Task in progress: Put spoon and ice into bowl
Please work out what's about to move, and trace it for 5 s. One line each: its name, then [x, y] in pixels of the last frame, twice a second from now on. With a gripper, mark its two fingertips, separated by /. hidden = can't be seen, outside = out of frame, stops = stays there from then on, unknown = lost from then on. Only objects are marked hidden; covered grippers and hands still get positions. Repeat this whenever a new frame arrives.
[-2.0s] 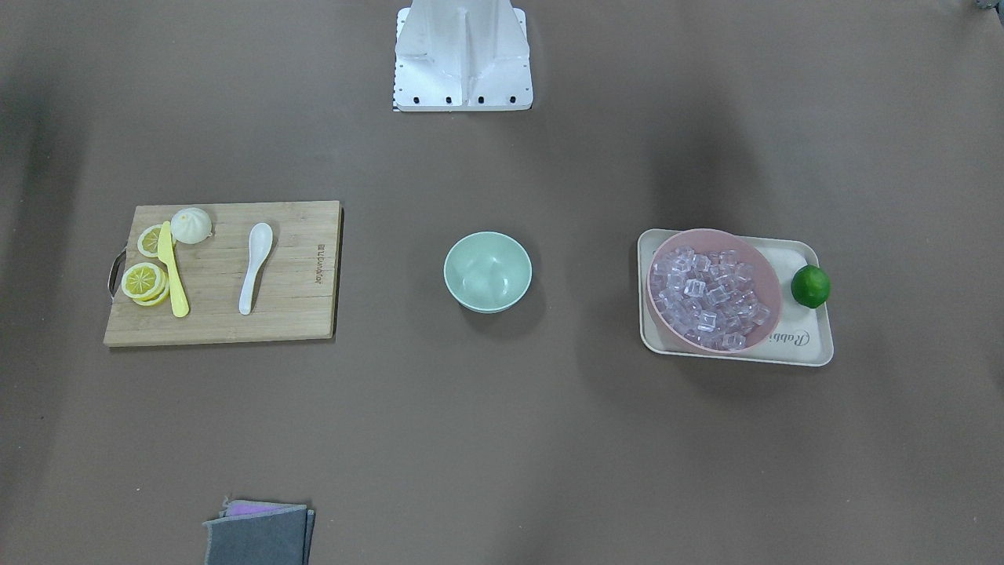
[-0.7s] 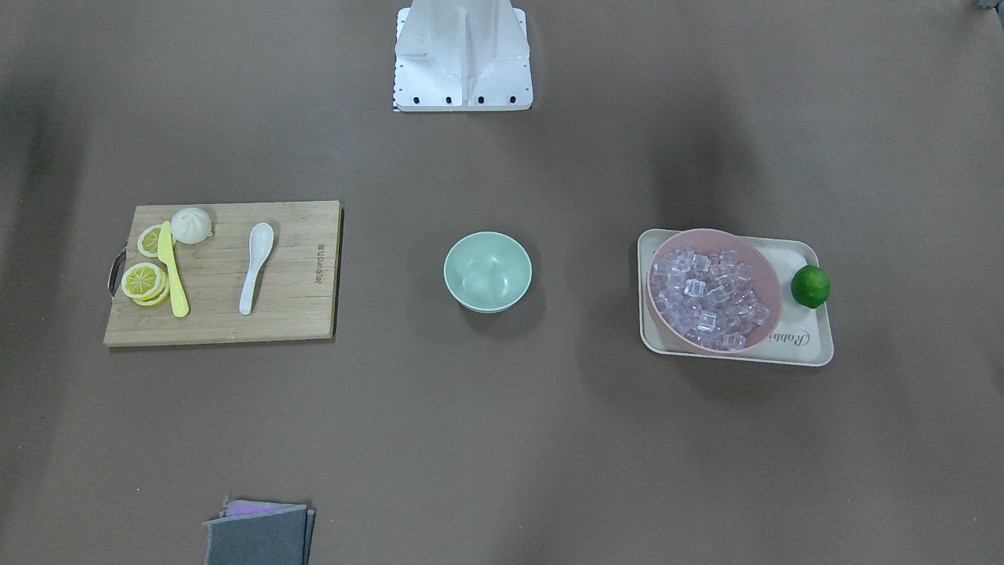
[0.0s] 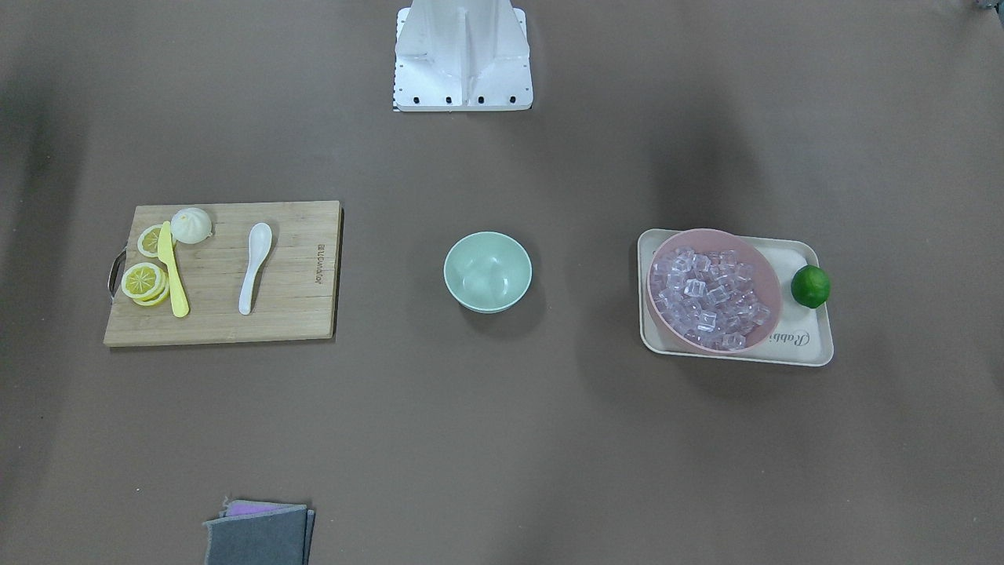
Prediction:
robot's left gripper: outside outside outside outside outside/[993, 205] outside/[941, 234] [903, 273]/[834, 255] [792, 300]/[733, 289] [749, 312]/[694, 301] [742, 320]/[690, 311] [730, 318]/[686, 311]
robot's right gripper: outside outside outside outside outside outside outside outside outside outside [3, 194]/outside

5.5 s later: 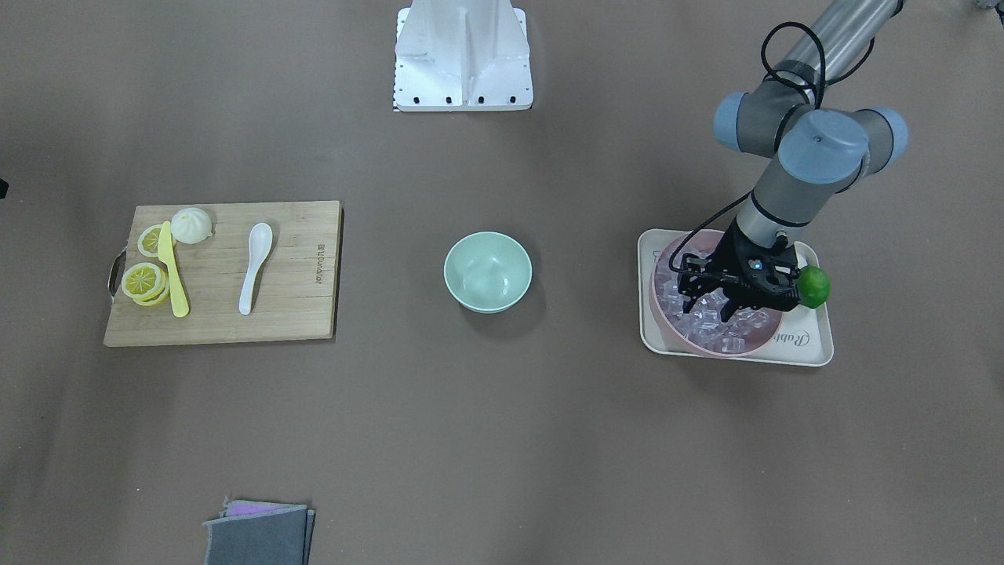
clear ice cube: [706, 320] [705, 312] [700, 302] [649, 291] [542, 269] [504, 253] [498, 252] [496, 253] [496, 254] [495, 258] [494, 275]
robot's left gripper: [722, 318]/[685, 309] [710, 315]/[695, 312] [730, 309]/[715, 305] [648, 294]/[633, 293] [545, 273]/[531, 272] [505, 258]/[491, 257] [498, 256]/[484, 255] [499, 259]/[485, 258] [498, 258]/[484, 257] [500, 261]/[485, 260] [523, 252]/[469, 244]
robot's right gripper: [4, 192]/outside [5, 190]/outside [11, 189]/outside [99, 191]/[29, 198] [209, 221]/[143, 224] [265, 260]/[207, 262] [270, 273]/[220, 273] [272, 273]/[228, 273] [258, 275]/[247, 275] [260, 273]/[250, 273] [258, 265]/[247, 266]

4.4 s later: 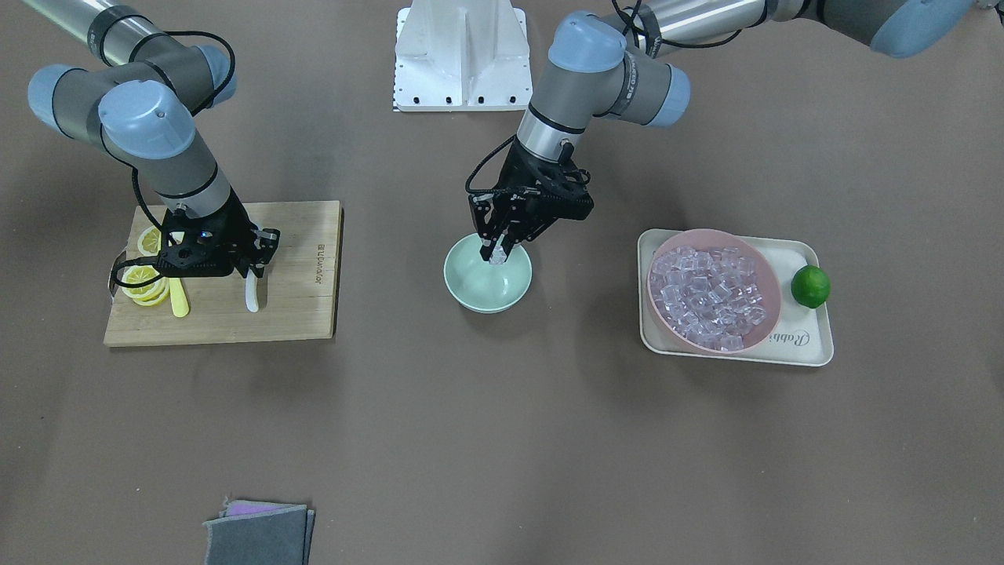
white spoon: [254, 262] [247, 255] [298, 253] [357, 250] [416, 248] [446, 256] [465, 266] [484, 277] [491, 282] stops
clear ice cube: [496, 254] [494, 272] [494, 275] [494, 275] [494, 275] hidden hidden hidden hidden hidden hidden
robot's left gripper: [499, 260]/[485, 259] [518, 253]/[468, 246] [586, 271]/[528, 258] [728, 301]/[664, 284] [894, 310]/[822, 292] [975, 300]/[898, 282] [988, 299]/[911, 282] [996, 298]/[918, 282] [1001, 295]/[924, 280] outside/[935, 279] outside/[947, 274]
robot's right gripper: [260, 274]/[250, 274] [256, 266]/[245, 267] [295, 262]/[285, 263] [374, 250]/[363, 251] [431, 258]/[420, 259] [465, 264]/[455, 264] [492, 273]/[482, 273] [496, 281]/[486, 281] [519, 266]/[474, 269] [437, 249]/[372, 254] [224, 231]/[149, 247]

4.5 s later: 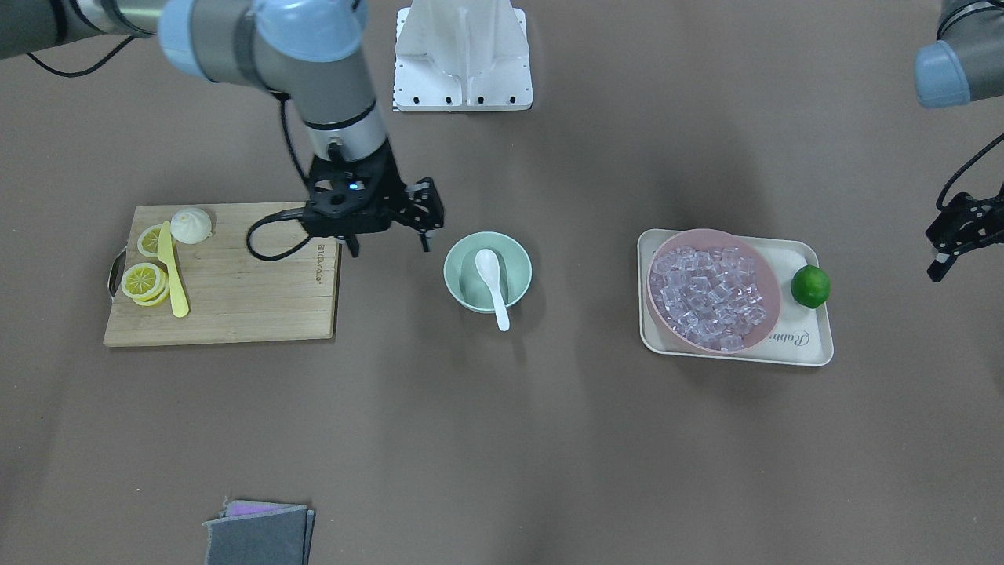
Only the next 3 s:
robot's left gripper: outside/[936, 279] outside/[948, 274] outside/[968, 265] outside outside outside outside
robot's right gripper: [423, 248]/[357, 254] [208, 230]/[132, 247] [15, 225]/outside outside outside outside outside

